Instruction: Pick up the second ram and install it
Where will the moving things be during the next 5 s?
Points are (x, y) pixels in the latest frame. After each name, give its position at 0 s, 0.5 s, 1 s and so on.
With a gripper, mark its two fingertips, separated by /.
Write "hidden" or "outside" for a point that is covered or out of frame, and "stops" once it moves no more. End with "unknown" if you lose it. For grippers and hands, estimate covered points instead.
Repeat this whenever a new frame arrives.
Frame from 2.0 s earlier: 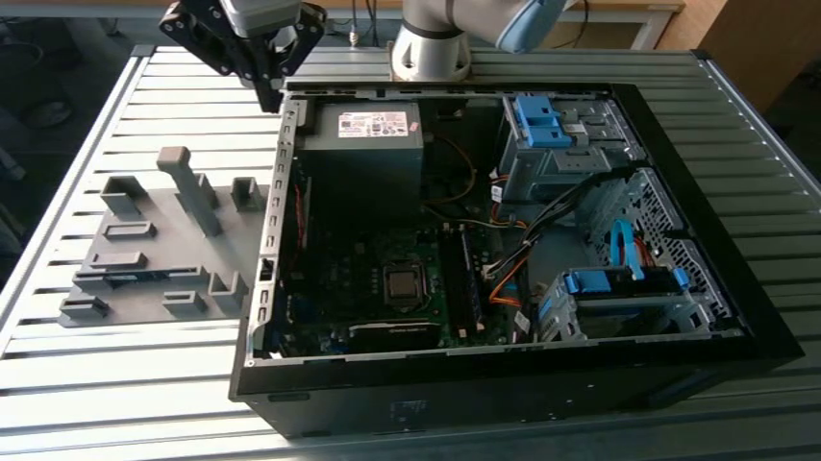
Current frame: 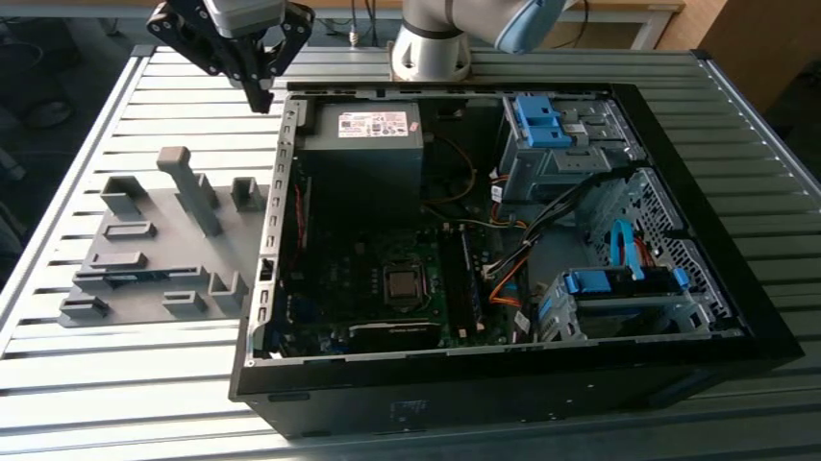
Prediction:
gripper: (265, 114)/(264, 114) (264, 115)/(264, 115) (262, 116)/(262, 116) (259, 116)/(259, 116) (256, 116)/(255, 116) (253, 116)/(252, 116) stops

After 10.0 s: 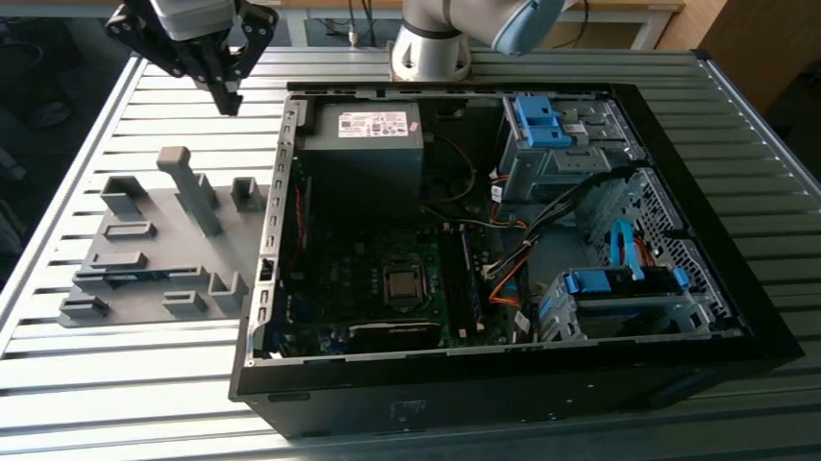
gripper: (235, 117)/(234, 117) (233, 117)/(233, 117) (232, 117)/(232, 117) (231, 117)/(231, 117) (230, 117)/(229, 117) (228, 117)/(227, 117) (226, 117)/(225, 117) (224, 117)/(223, 117) (220, 118)/(219, 118) stops

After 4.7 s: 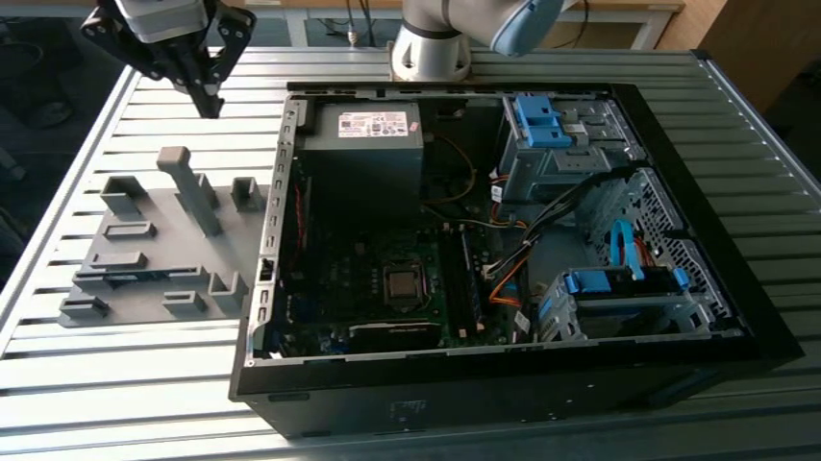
gripper: (216, 120)/(215, 120) (214, 120)/(214, 120) (213, 121)/(212, 121) (211, 121)/(211, 121) (210, 122)/(209, 122) (208, 122)/(208, 122) (206, 122)/(206, 122) (204, 122)/(204, 122) (202, 123)/(201, 123) stops

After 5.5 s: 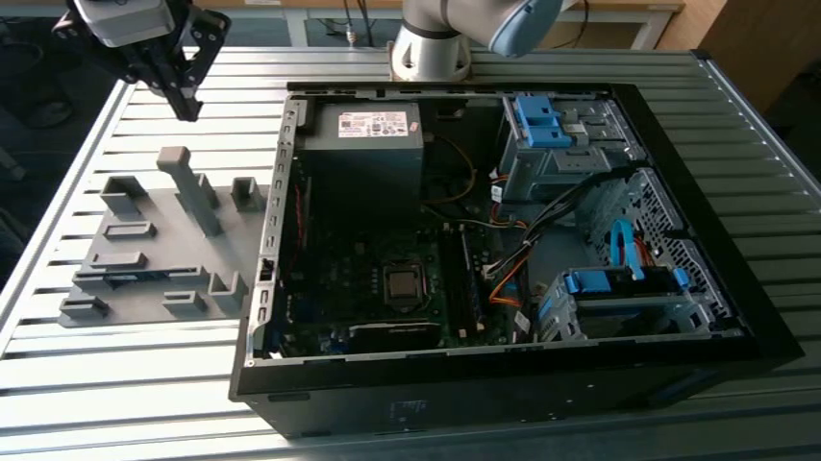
gripper: (195, 123)/(194, 123) (193, 123)/(192, 123) (191, 123)/(190, 123) (189, 123)/(188, 123) (185, 123)/(185, 123) (183, 124)/(182, 124) (179, 124)/(178, 124) (176, 124)/(175, 124) (171, 124)/(171, 124) (161, 125)/(160, 125) (152, 129)/(151, 129)

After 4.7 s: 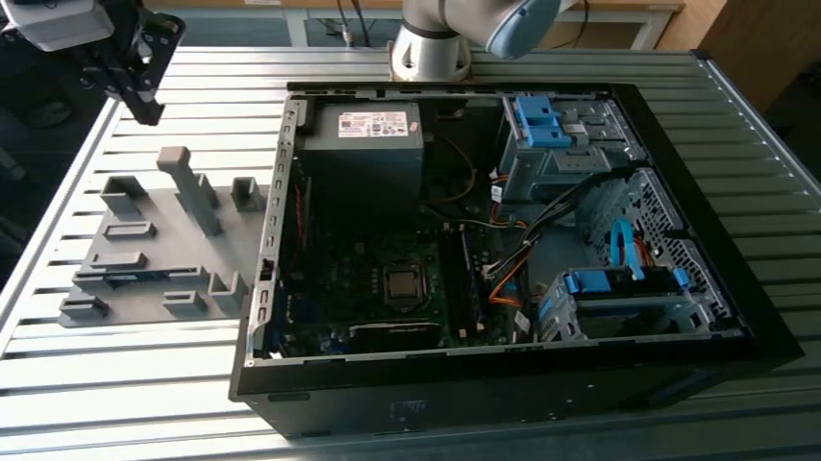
gripper: (158, 127)/(157, 127) (149, 130)/(148, 130) (136, 133)/(135, 133) (118, 138)/(117, 138) (92, 140)/(91, 140) (73, 141)/(73, 141) stops

